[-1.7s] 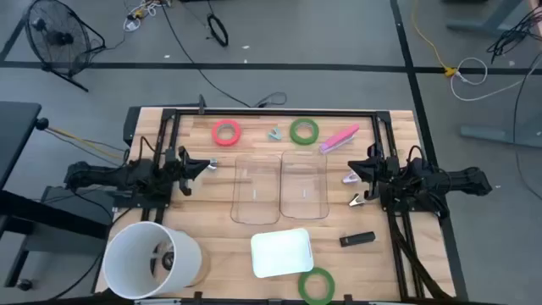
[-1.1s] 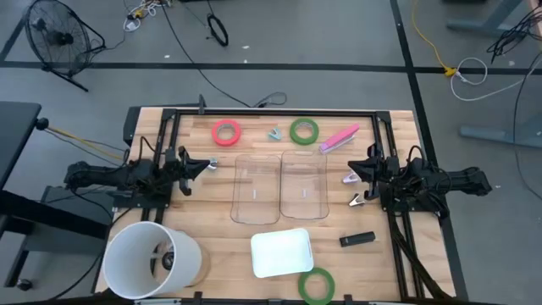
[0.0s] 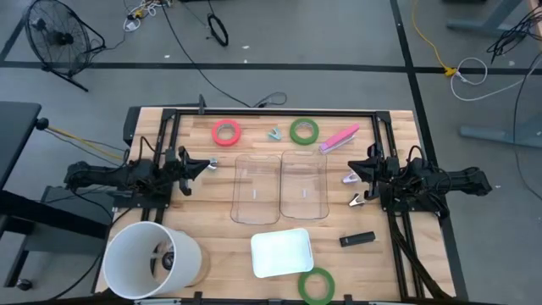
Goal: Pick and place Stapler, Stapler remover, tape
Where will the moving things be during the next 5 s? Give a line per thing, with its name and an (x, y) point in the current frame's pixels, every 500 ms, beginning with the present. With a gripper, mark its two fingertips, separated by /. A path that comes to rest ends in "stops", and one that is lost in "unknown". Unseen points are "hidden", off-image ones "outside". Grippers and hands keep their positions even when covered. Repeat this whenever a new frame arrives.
robot's left gripper: (211, 163)/(211, 163) (211, 162)/(211, 162) (207, 152)/(207, 152) (206, 151)/(206, 151) (205, 149)/(205, 149) (205, 149)/(205, 149) (205, 149)/(205, 149) (206, 151)/(206, 151) (208, 154)/(208, 154) stops
robot's right gripper: (348, 164)/(348, 163) (348, 164)/(348, 163) (348, 164)/(348, 163) (348, 164)/(348, 163) (371, 134)/(371, 133) (376, 135)/(376, 135) (323, 191)/(322, 188) (326, 242)/(326, 241) (339, 281)/(341, 277) (314, 290)/(321, 282) (312, 280)/(320, 273)

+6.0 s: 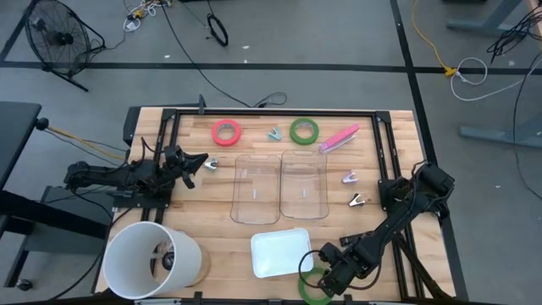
green tape roll: (317, 286) (317, 286) (317, 287) (321, 287) (331, 280) (309, 233) (304, 208) (304, 187) (303, 178) (303, 186) (303, 191)
robot's right gripper: (329, 282)/(337, 273) (325, 286)/(333, 278) (326, 286)/(333, 279) (332, 285)/(333, 283) (341, 275)/(342, 273) (317, 231)/(318, 230) (315, 182)/(316, 181) (316, 167)/(317, 165) (309, 175)/(310, 174) (309, 174)/(316, 166) (305, 157)/(312, 150)

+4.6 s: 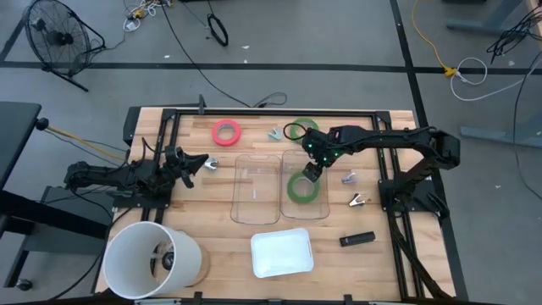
robot's right gripper: (309, 171)/(317, 162) (305, 152)/(311, 145) (322, 148)/(326, 141) (349, 168)/(355, 159) (355, 179)/(361, 169) (352, 183)/(358, 175) (348, 183)/(354, 175) (348, 183)/(353, 175) (349, 184)/(354, 176) (354, 186)/(355, 185) (355, 172)/(355, 172)

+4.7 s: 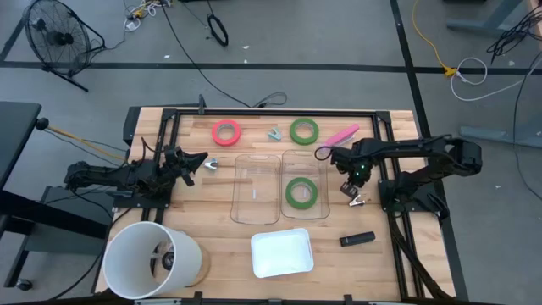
lavender staple remover: hidden hidden (327, 192) (304, 235) (288, 264) (284, 272) (278, 246) stops
robot's right gripper: (357, 185)/(357, 185) (351, 164)/(351, 164) (322, 207)/(322, 207) (290, 260)/(290, 260) (294, 270)/(294, 269) (289, 268)/(291, 262) (313, 249)/(315, 243) (351, 242)/(353, 232) (360, 244)/(362, 226) (359, 251)/(359, 235) (358, 250)/(359, 236)

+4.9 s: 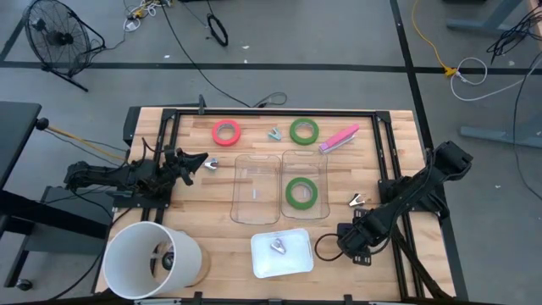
black stapler: hidden hidden (343, 223) (300, 190) (283, 165) (282, 162) (283, 162) (284, 157) stops
robot's left gripper: (209, 155)/(209, 155) (208, 154)/(208, 154) (208, 161)/(208, 161) (221, 157)/(220, 162) (255, 145)/(255, 157) (278, 145)/(280, 157) (280, 147)/(280, 159) (280, 146)/(281, 158) (280, 147)/(280, 159) (280, 149)/(280, 161) (280, 145)/(281, 156)
robot's right gripper: (357, 250)/(357, 235) (357, 249)/(358, 244) (345, 233)/(346, 228) (299, 192)/(300, 187) (284, 169)/(285, 164) (284, 170)/(285, 164) (285, 166)/(285, 161) (286, 164)/(286, 159) (282, 167)/(282, 161) (285, 161)/(286, 155) (285, 162)/(285, 156)

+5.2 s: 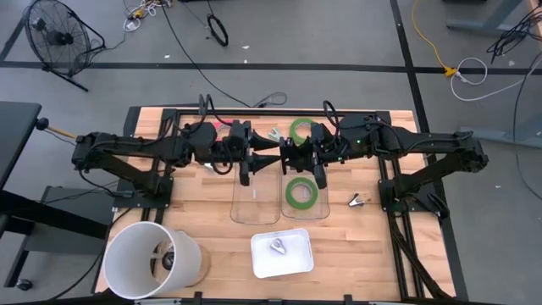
black stapler: (283, 156) (277, 158) (275, 160) (272, 167) (265, 176) (258, 183) (255, 185) (259, 184) (261, 182) stops
robot's left gripper: (280, 144)/(281, 156) (280, 142)/(280, 150) (280, 143)/(280, 151) (277, 149)/(278, 157) (260, 165)/(263, 170) (253, 168)/(256, 170) (252, 174)/(256, 175) (255, 170)/(265, 172) (259, 167)/(267, 169) (266, 152)/(272, 152) (268, 143)/(273, 144)
robot's right gripper: (285, 162)/(285, 157) (277, 167)/(277, 162) (277, 167)/(277, 161) (283, 162)/(284, 146) (295, 147)/(296, 134) (296, 146)/(296, 135) (296, 144)/(296, 133) (296, 145)/(297, 133) (300, 141)/(304, 131) (329, 137)/(337, 132) (337, 147)/(343, 139)

